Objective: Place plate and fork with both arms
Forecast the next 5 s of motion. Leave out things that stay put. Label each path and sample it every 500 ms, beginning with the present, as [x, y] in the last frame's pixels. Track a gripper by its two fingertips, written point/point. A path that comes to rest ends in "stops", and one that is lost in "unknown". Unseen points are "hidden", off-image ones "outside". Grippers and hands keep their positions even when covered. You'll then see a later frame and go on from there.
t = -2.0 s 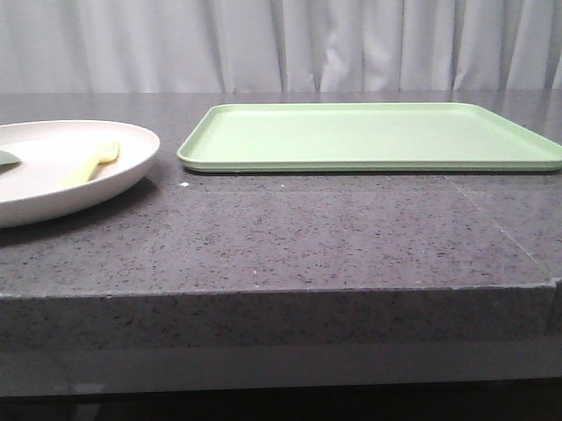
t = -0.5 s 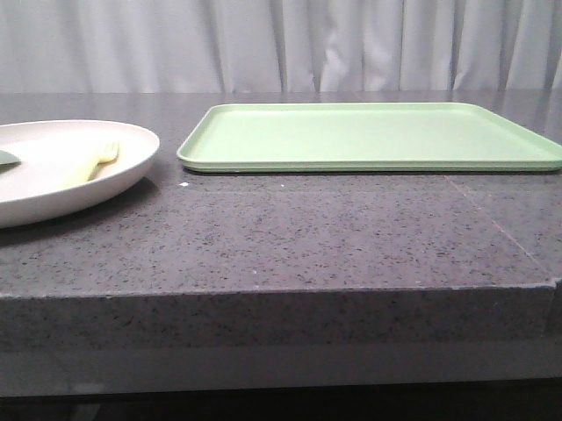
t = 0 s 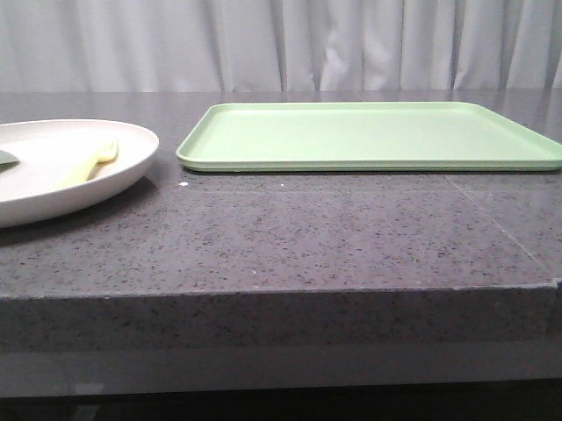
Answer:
pale pink plate: [58, 172] [58, 172] [58, 172] [58, 172] [58, 172] [58, 172] [58, 172] [58, 172] [62, 168] [68, 145] [74, 54]
yellow fork: [91, 163] [91, 163] [91, 163] [91, 163] [91, 163] [91, 163] [91, 163] [92, 163] [94, 162] [101, 148] [118, 54]
grey-green spoon: [4, 160] [4, 160] [4, 160] [4, 160] [4, 160] [4, 160] [4, 160] [4, 159] [6, 155] [9, 127] [12, 44]

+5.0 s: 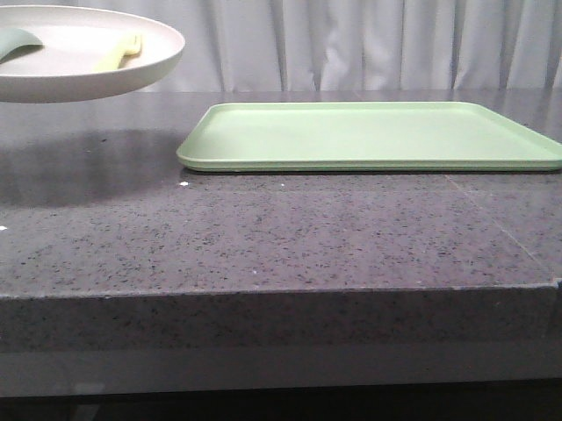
pale pink plate: [74, 54] [212, 60] [346, 73] [351, 95] [354, 117] [354, 120] stops
yellow fork: [119, 54] [271, 58] [391, 67] [393, 94] [394, 121] [394, 124] stops
grey-green spoon: [12, 44] [174, 59] [300, 75] [305, 98] [308, 121] stops
robot's left gripper: outside [105, 69]/[108, 67] [249, 88]/[251, 87] [257, 127]/[259, 126] [264, 129]/[266, 128] [245, 113]/[272, 100] [148, 6]/[161, 4] outside outside outside outside
robot's right gripper: outside outside outside outside outside outside outside outside outside [475, 31]/[532, 40] [397, 114]/[443, 120]

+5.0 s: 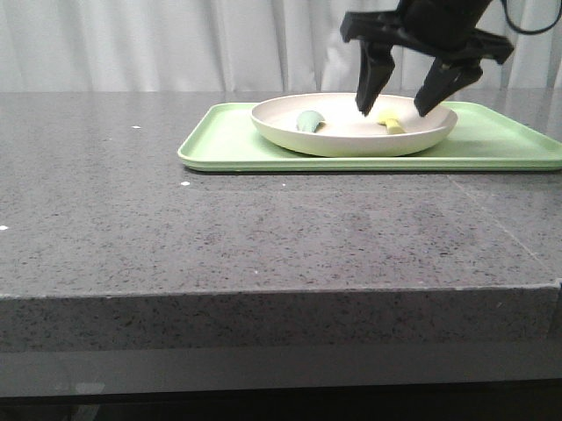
yellow fork: [393, 126] [392, 126] [389, 125] [388, 115] [406, 77] [458, 59] [481, 122] [486, 134] stops
robot's right gripper: [396, 117]/[442, 123] [393, 142]/[439, 147] [409, 147]/[432, 148] [411, 145]/[429, 147] [420, 86]/[438, 88] [502, 62]/[522, 65] [509, 147]/[529, 149] [507, 151]/[531, 154] [521, 80]/[554, 83] outside outside

